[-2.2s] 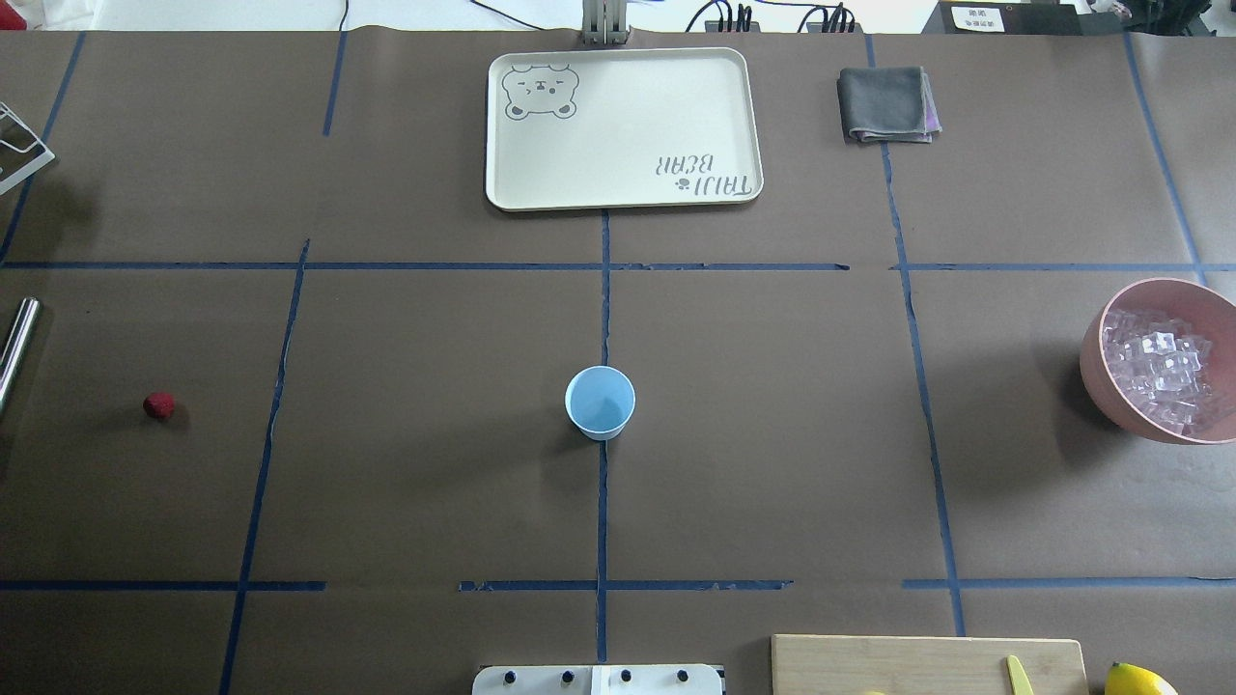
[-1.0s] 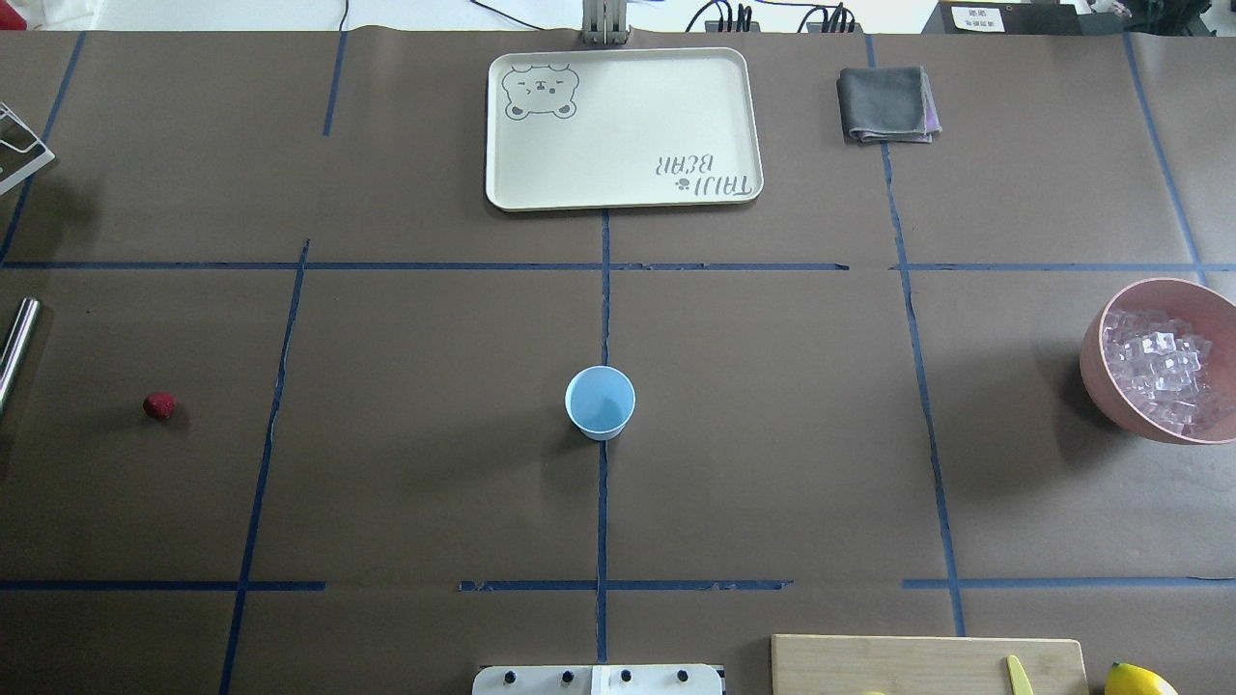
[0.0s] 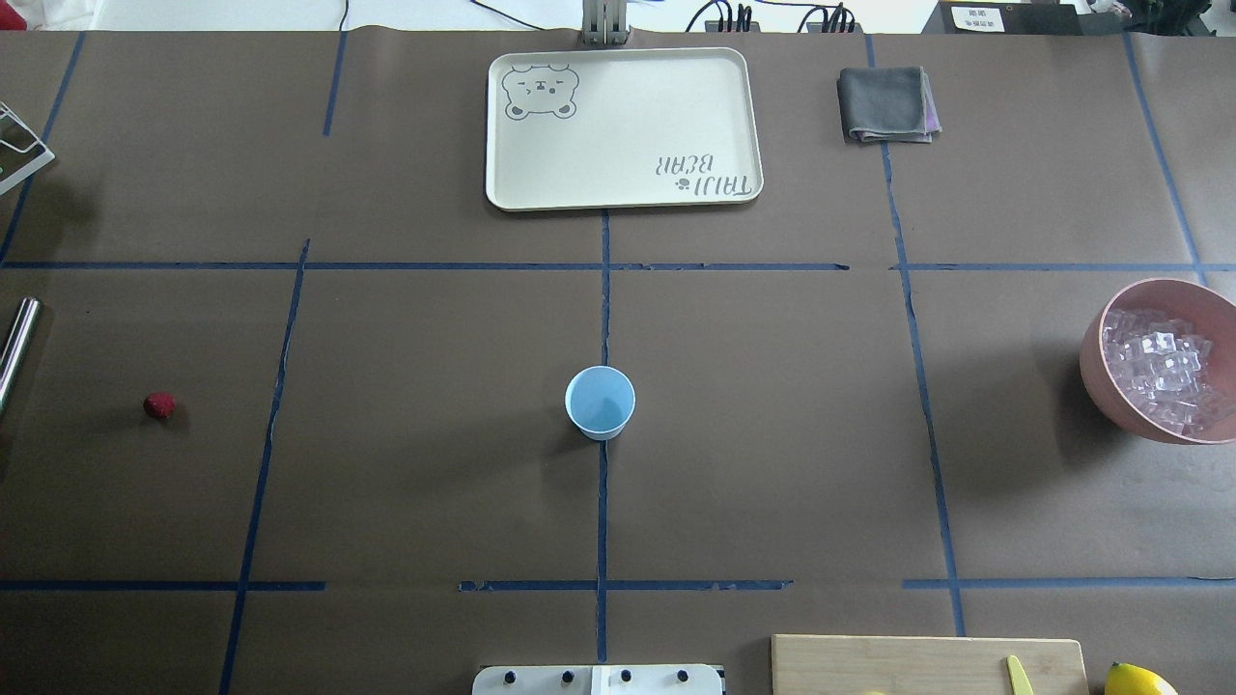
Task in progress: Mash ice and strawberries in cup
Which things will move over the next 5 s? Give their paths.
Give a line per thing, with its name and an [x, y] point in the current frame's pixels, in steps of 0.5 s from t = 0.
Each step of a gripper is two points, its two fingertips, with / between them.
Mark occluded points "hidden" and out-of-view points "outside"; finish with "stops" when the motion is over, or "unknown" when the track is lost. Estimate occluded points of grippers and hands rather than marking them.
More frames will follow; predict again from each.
clear ice cube: [1166, 384] [1166, 384] [1166, 384] [1166, 384] [1166, 384] [1166, 384] [1166, 387] [1155, 372] [1118, 348] [869, 362] [672, 365]
robot's right gripper: outside [1198, 374]/outside [1169, 380]/outside [1149, 385]/[1224, 396] [1140, 386]/[1212, 397] [1136, 381]/[1199, 391] [1145, 383]/[1186, 389] [1155, 371]/[1178, 374] [1094, 336]/[1117, 340] [856, 352]/[878, 358] [653, 366]/[676, 375]

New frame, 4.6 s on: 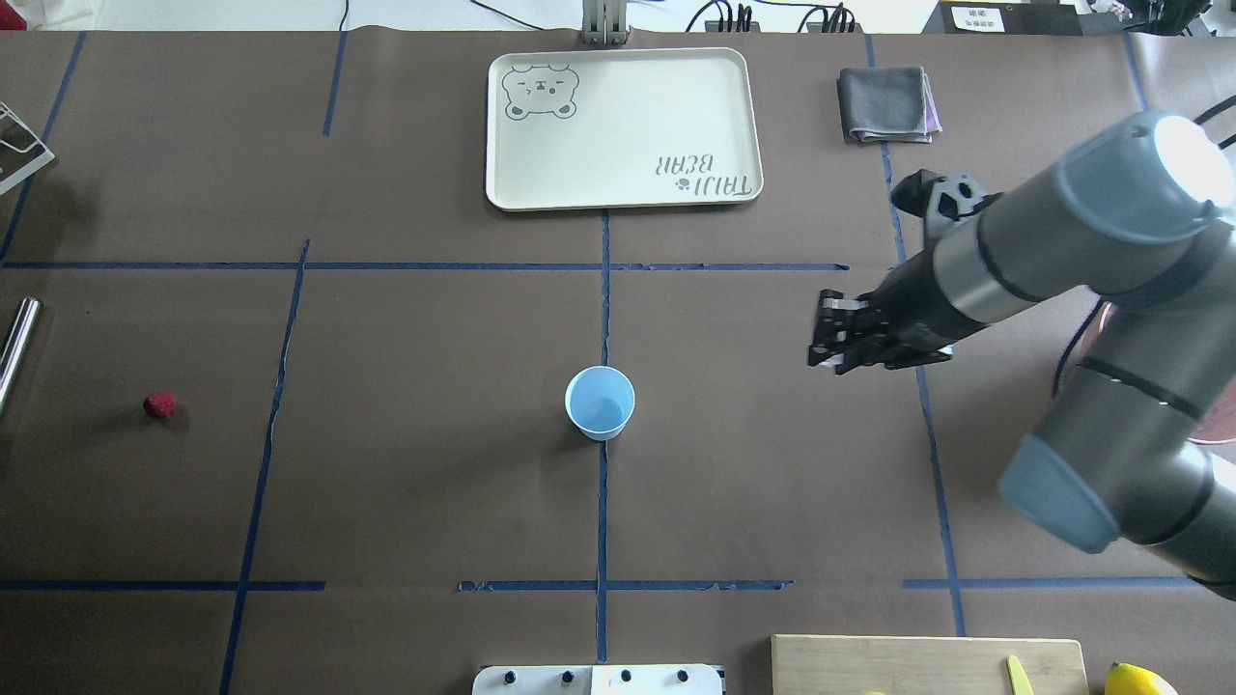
clear ice cube: [830, 365] [644, 365] [607, 371] [596, 381] [598, 394] [600, 406] stops
robot's right gripper: [819, 357]/[841, 364] [632, 364]/[654, 374] [573, 362]/[594, 372] [575, 375]/[597, 384] [568, 371]/[619, 393] [713, 338]/[786, 367] [966, 323]/[1040, 331] [1094, 336]/[1162, 321] [1125, 351]/[1184, 323] [1139, 358]/[1192, 324] [1138, 355]/[1189, 322]

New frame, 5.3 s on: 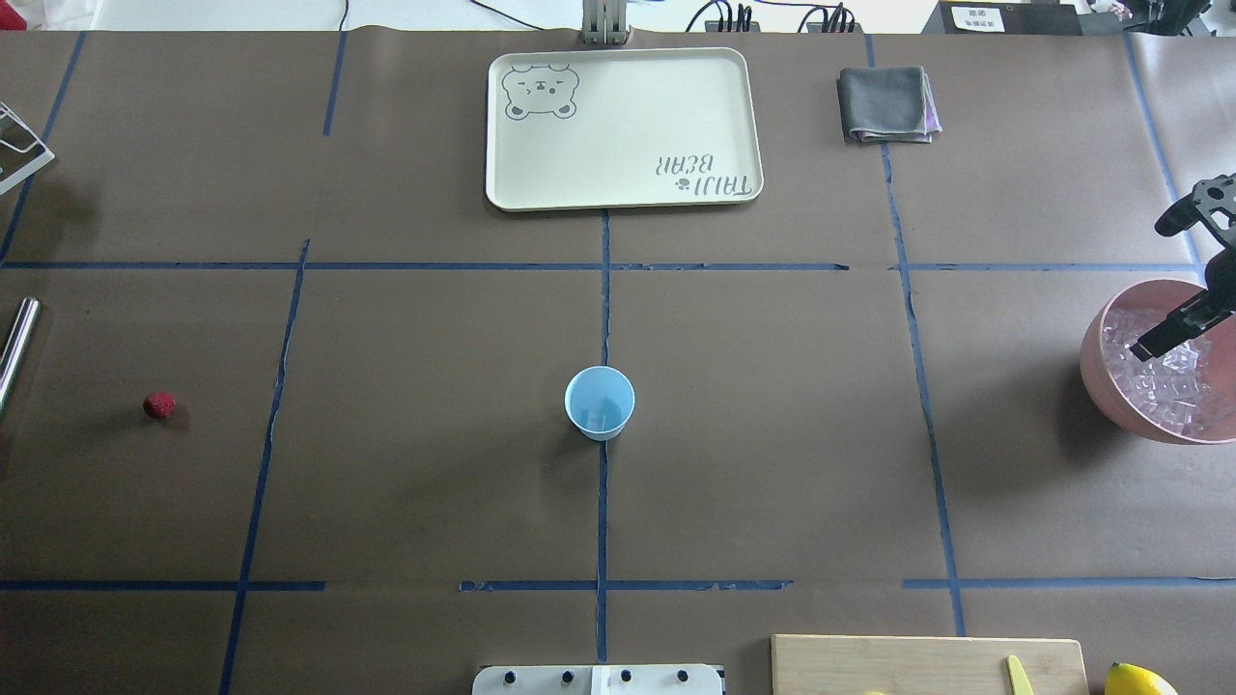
clear ice cube: [1145, 357] [1145, 357] [1146, 353] [1146, 342] [1147, 330] [1011, 305] [845, 296] [695, 361] [623, 389] [593, 400] [608, 405]
robot's right gripper: [1136, 352]/[1183, 321] [1141, 351]/[1177, 328] [1145, 356]/[1183, 332] [1151, 350]/[1171, 338] [1144, 321]/[1163, 309] [1044, 272]/[1069, 267] [832, 287]/[859, 292] [646, 370]/[674, 377] [576, 392]/[603, 398] [573, 393]/[602, 400] [561, 382]/[624, 397]

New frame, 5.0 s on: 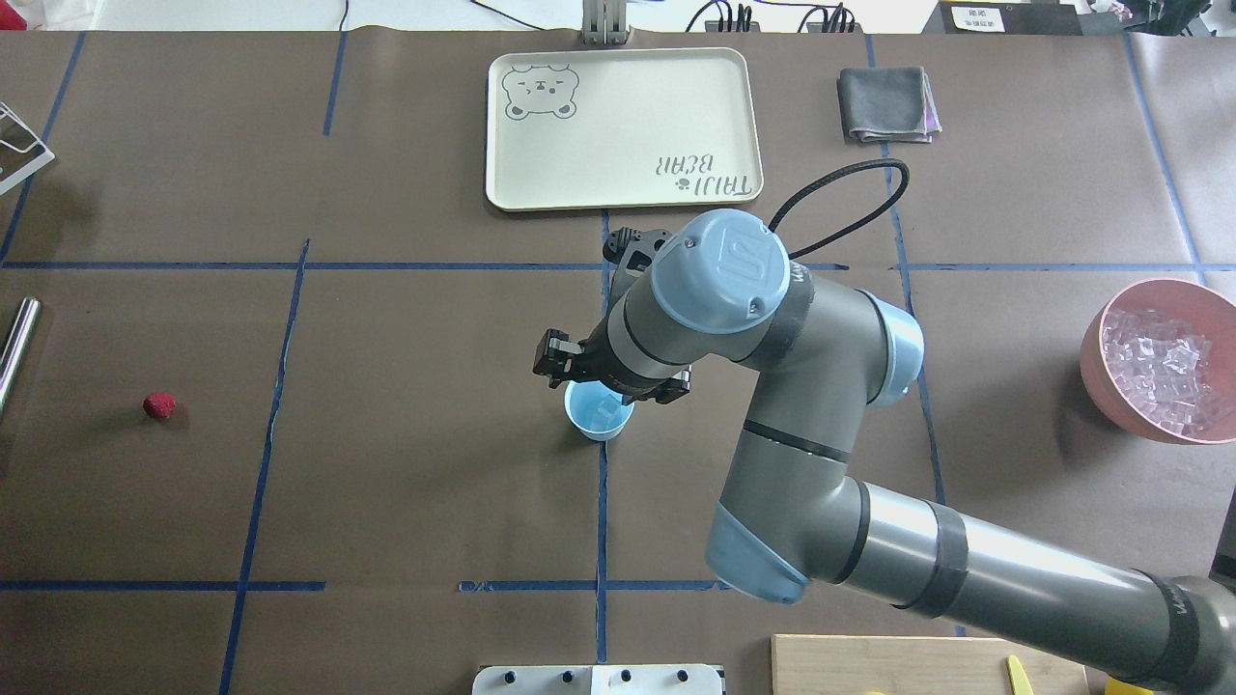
clear ice cube: [1182, 363] [1182, 363] [1182, 363] [1182, 363] [1182, 363] [1182, 363] [1182, 363] [1180, 360] [1115, 330] [927, 327] [778, 359]
robot's right gripper: [560, 382]/[623, 397] [713, 342]/[789, 362] [980, 319]/[1053, 325] [1131, 322]/[1209, 335] [1155, 334]/[1234, 353] [1147, 351]/[1226, 369] [1148, 356]/[1212, 370] [1165, 356]/[1189, 360] [1099, 314]/[1123, 319] [827, 338]/[850, 348] [607, 380]/[628, 391]

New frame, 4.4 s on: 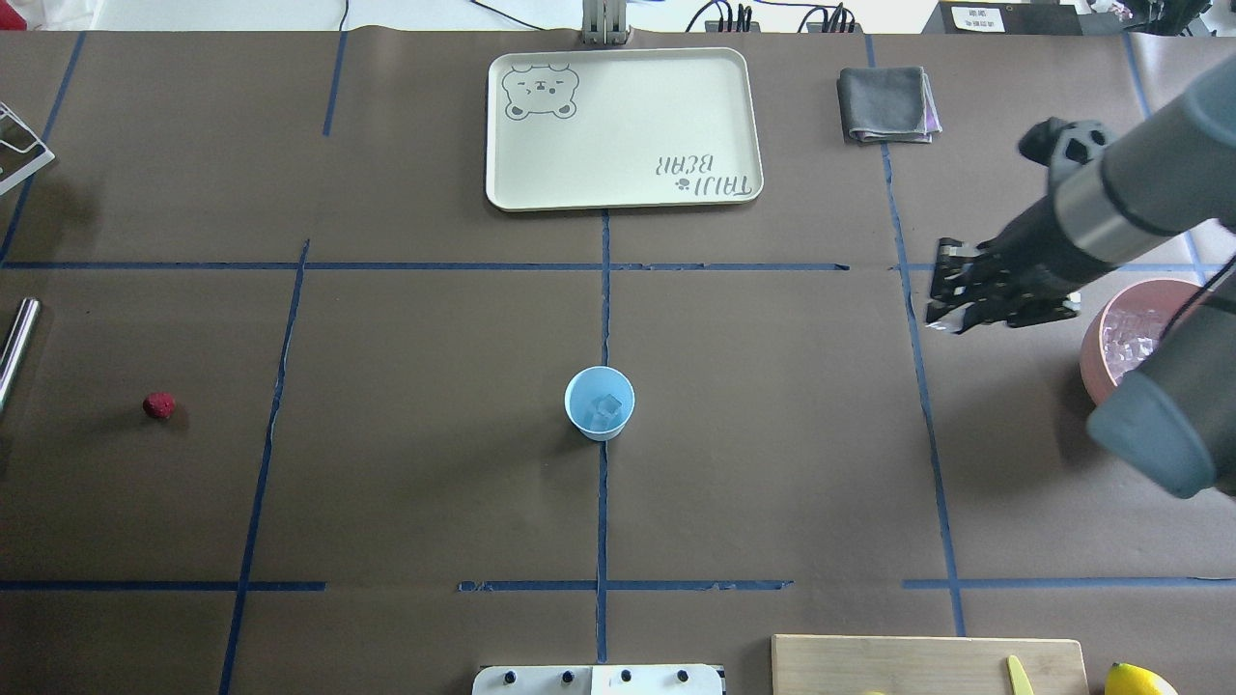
clear ice cube: [946, 322] [797, 355] [648, 387] [579, 406] [589, 411] stops
robot's left gripper: outside outside outside outside outside outside outside outside [66, 364]/[132, 380] [108, 379]/[174, 392] [113, 389]/[179, 401]
robot's right gripper: [861, 330]/[885, 340] [621, 376]/[643, 387] [565, 396]/[585, 407] [566, 394]/[587, 405] [561, 380]/[616, 410] [669, 350]/[744, 390] [833, 307]/[915, 339] [960, 303]/[1047, 321] [1006, 311]/[1094, 323] stops

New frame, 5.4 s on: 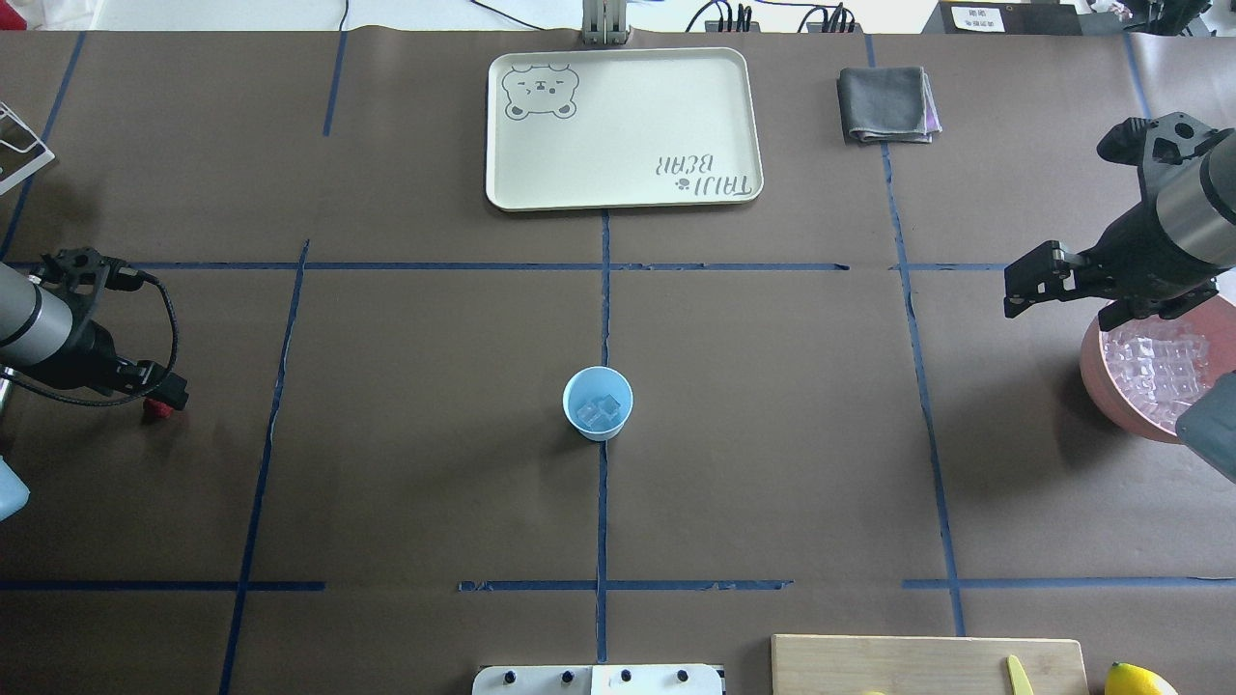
red strawberry: [160, 405] [160, 405] [181, 394] [273, 366] [470, 360] [566, 365] [583, 378] [600, 391] [608, 398] stops
robot's left gripper: [124, 395]/[189, 408] [133, 398]/[190, 409] [159, 402]/[180, 406] [276, 350]/[298, 348] [526, 355]/[549, 347] [576, 356]/[599, 348] [583, 377]/[605, 369] [576, 387]/[615, 373] [455, 356]/[526, 336] [206, 321]/[275, 324] [27, 306]/[95, 312]
robot's right gripper: [1007, 311]/[1095, 323] [1008, 311]/[1095, 323] [1009, 311]/[1097, 323] [1010, 310]/[1097, 322] [1009, 310]/[1097, 322] [1009, 310]/[1097, 323] [1009, 310]/[1096, 322] [1008, 310]/[1096, 322] [1039, 301]/[1127, 311] [1096, 280]/[1184, 284] [1150, 272]/[1234, 273]

